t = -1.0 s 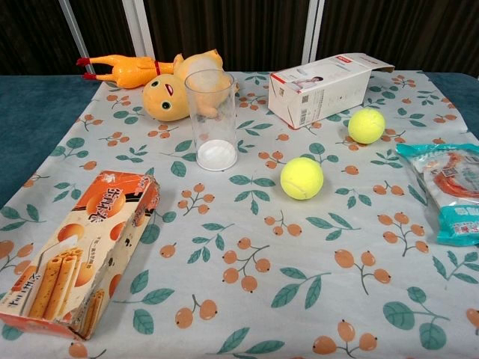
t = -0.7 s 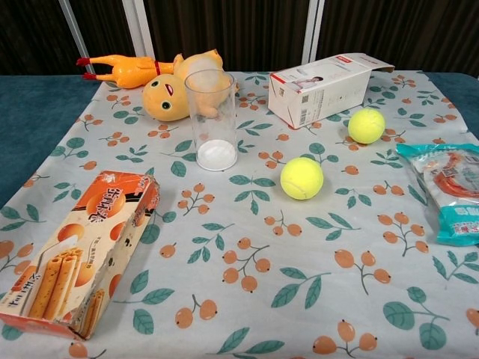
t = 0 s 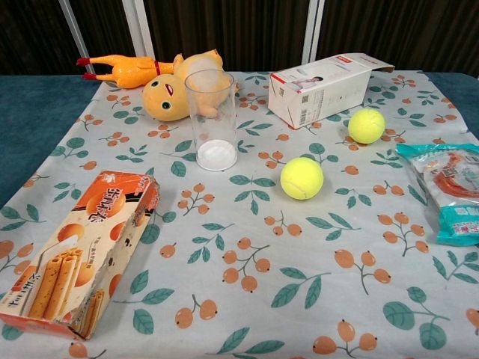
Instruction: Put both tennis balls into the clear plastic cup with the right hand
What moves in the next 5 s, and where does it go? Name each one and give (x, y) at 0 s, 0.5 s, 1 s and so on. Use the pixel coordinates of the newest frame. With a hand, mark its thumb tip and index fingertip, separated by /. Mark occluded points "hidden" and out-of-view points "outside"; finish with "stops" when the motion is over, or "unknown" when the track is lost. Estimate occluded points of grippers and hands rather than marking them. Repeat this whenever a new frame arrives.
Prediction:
yellow tennis ball: (302, 178) (302, 178) (302, 178) (302, 178) (302, 178) (304, 176) (326, 106) (309, 21) (243, 20) (212, 61) (213, 119)
right robot hand: outside (478, 179)/(442, 99) (385, 200)/(349, 125) (330, 203)/(306, 142) (303, 205)/(287, 158) (297, 197)/(287, 162) (316, 129)/(307, 92) (299, 40)/(293, 11) (232, 40)/(230, 3) (201, 64)/(200, 23) (207, 81)/(198, 36)

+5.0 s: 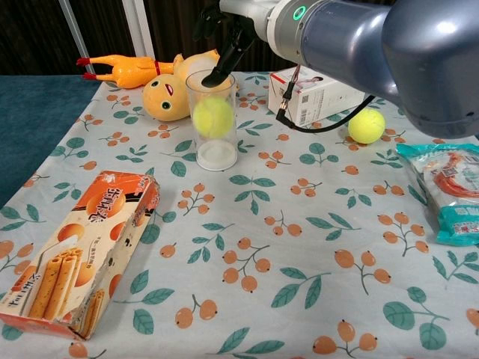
yellow tennis ball: (213, 117) (216, 144) stops
yellow tennis ball: (367, 126) (367, 126) (367, 126) (367, 126) (367, 126) (367, 126) (367, 118) (354, 85) (290, 24) (213, 44) (211, 89)
right robot hand: (204, 83)/(195, 38) (252, 46)/(241, 0) (395, 95)/(385, 40) (409, 143)/(400, 94) (378, 144)/(373, 99) (360, 142)/(356, 105) (362, 133)/(357, 104) (349, 102)/(343, 70) (285, 45)/(282, 8) (210, 65)/(205, 25) (208, 92)/(200, 43)

